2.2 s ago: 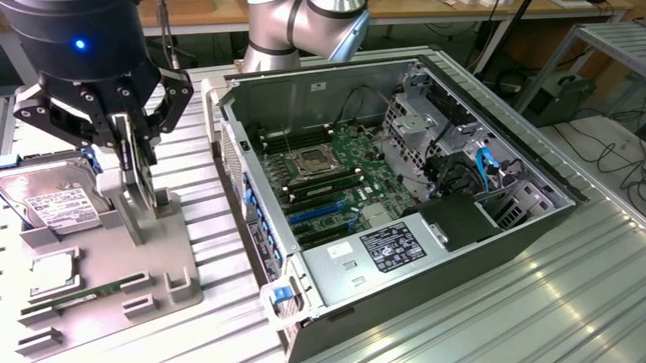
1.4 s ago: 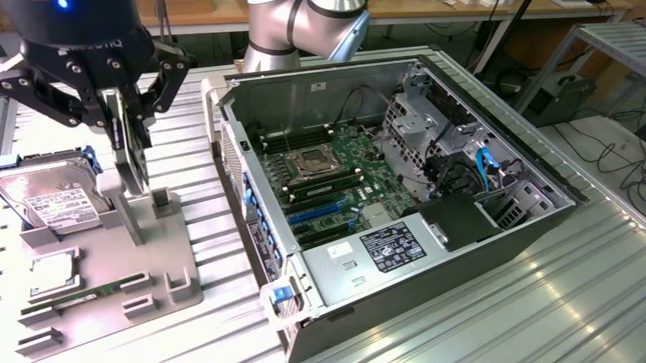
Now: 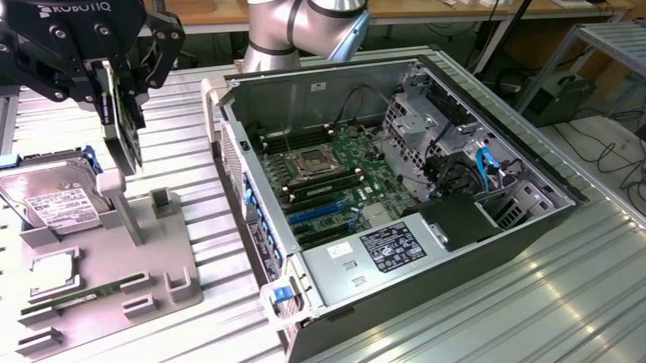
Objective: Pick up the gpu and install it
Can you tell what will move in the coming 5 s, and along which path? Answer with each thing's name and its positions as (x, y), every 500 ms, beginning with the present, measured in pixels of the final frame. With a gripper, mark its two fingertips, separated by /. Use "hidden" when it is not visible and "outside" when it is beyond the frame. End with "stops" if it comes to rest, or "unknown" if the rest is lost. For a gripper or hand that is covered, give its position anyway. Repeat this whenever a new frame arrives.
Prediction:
graphics card: (121, 121) (121, 121) (125, 122) (131, 123) (147, 120) (163, 118) (181, 115) (197, 113) (211, 111) (224, 109) (234, 108)
gripper: (137, 123)/(115, 127) (137, 123)/(115, 127) (138, 126)/(116, 130) (144, 126)/(123, 130) (159, 123)/(139, 126) (177, 118)/(157, 122) (192, 116)/(173, 120) (203, 115)/(185, 119) (215, 114)/(198, 117) (227, 112)/(210, 115) (236, 111)/(219, 114)

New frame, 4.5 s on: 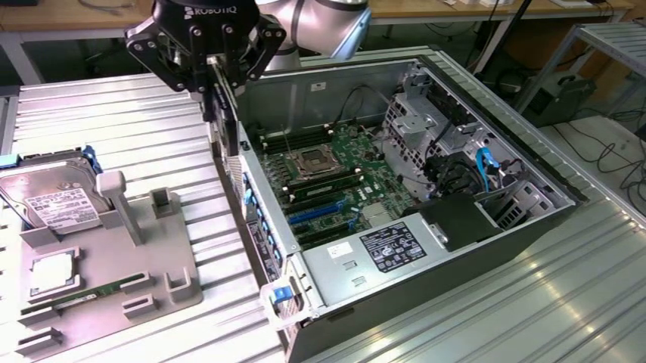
graphics card: (224, 109) (234, 108) (243, 107) (253, 105) (263, 104) (274, 102) (285, 100) (297, 98) (309, 97) (317, 96) (325, 94)
gripper: (227, 112)/(210, 115) (236, 111)/(219, 114) (244, 110)/(228, 113) (253, 108)/(237, 111) (263, 107)/(247, 110) (272, 105)/(257, 108) (281, 104)/(266, 107) (293, 102)/(278, 105) (303, 101)/(289, 103) (312, 99)/(298, 102) (320, 98)/(306, 101)

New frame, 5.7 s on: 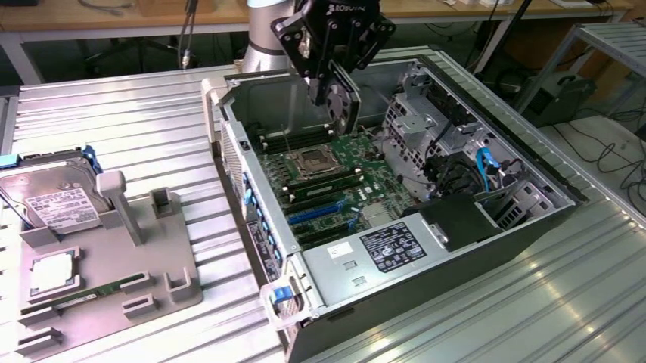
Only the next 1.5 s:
graphics card: (337, 93) (355, 90) (377, 88) (403, 85)
gripper: (331, 97)/(317, 99) (345, 94)/(332, 97) (360, 92)/(348, 94) (383, 89)/(371, 91)

